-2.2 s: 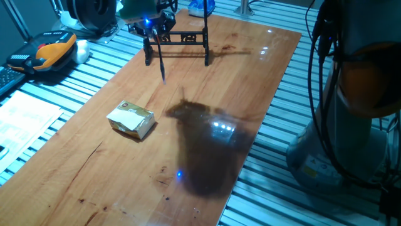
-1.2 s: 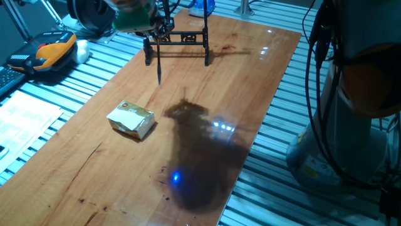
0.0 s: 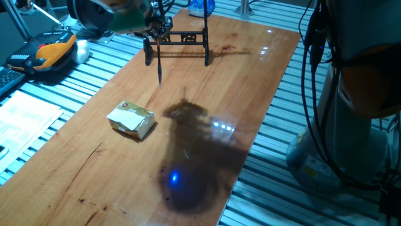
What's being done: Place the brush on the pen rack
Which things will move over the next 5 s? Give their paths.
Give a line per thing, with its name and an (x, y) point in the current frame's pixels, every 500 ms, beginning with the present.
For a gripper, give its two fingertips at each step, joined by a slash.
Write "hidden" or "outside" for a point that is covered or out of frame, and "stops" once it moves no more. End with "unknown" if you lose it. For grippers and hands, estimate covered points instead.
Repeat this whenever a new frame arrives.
calligraphy brush: (159, 61) (159, 56) (156, 46) (155, 36) (155, 26) (158, 19) (161, 14) (164, 12) stops
robot gripper: (155, 41)/(160, 41) (154, 38)/(159, 37) (152, 28)/(157, 28) (151, 19)/(156, 19) (151, 11)/(156, 11) (153, 6)/(158, 5) (155, 3)/(160, 2) outside outside outside outside

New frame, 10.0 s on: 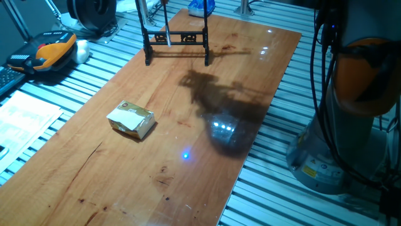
calligraphy brush: (165, 18) (166, 19) (166, 20) (166, 21) (167, 22) (167, 22) (168, 23) (168, 26) (168, 27) (168, 25) (168, 24)
robot gripper: (162, 4)/(167, 3) (162, 5)/(167, 4) (162, 5)/(167, 5) (163, 6)/(168, 6) (163, 7)/(168, 6) (163, 7)/(168, 7) (164, 8)/(169, 7) (164, 9)/(169, 8) stops

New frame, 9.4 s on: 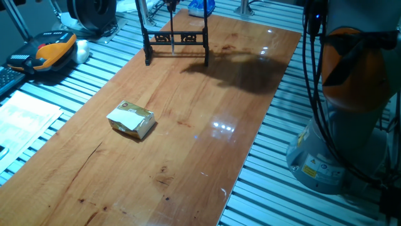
calligraphy brush: (172, 26) (172, 26) (172, 26) (172, 25) (172, 22) (176, 18) stops
robot gripper: (169, 11)/(174, 11) (169, 12)/(174, 12) (170, 12)/(175, 12) (169, 12)/(175, 12) (169, 13)/(176, 13) (165, 14)/(179, 13) (166, 15)/(179, 12) (168, 19)/(177, 12) (168, 23)/(175, 12) stops

